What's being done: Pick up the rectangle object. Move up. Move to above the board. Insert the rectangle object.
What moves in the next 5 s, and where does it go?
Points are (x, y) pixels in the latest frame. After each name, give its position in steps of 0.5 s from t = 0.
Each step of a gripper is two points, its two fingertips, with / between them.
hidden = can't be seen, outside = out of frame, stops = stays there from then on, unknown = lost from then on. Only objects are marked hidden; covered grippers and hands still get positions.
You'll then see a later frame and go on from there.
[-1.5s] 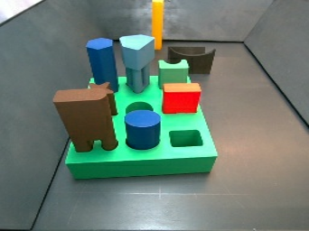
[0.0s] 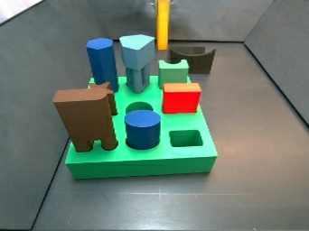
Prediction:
yellow rectangular block: (163, 24) (162, 22) (162, 20) (162, 16) (161, 8) (161, 1) hidden hidden hidden (149, 0) (142, 0)
gripper: (169, 14)/(158, 15) (169, 15)/(158, 15) (168, 14)/(157, 15) outside outside outside outside outside outside outside outside

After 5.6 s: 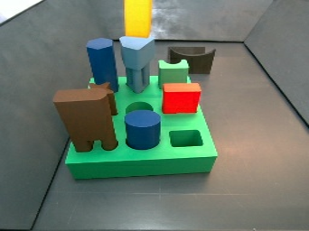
yellow rectangular block: (138, 0) (152, 13) (164, 33) (160, 46) (163, 48) (174, 53) (185, 59) (195, 65) (197, 76) (199, 87) (200, 91)
gripper: outside outside outside (190, 11)/(156, 4) (193, 26)/(164, 16) (208, 50)/(188, 38) (208, 58)/(194, 45) (217, 57)/(206, 44) (227, 70)/(216, 56) (219, 88)/(210, 74) (219, 90)/(210, 76)

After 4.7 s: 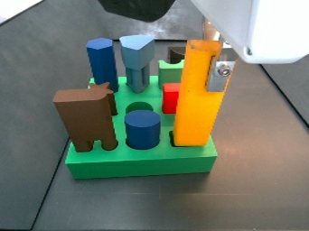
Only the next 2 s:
yellow rectangular block: (200, 92) (200, 91) (199, 96) (197, 102) (196, 108)
gripper: (216, 89)/(207, 74) (217, 89)/(208, 75) (190, 90)/(184, 75) (210, 92)/(201, 78) (210, 107)/(201, 92)

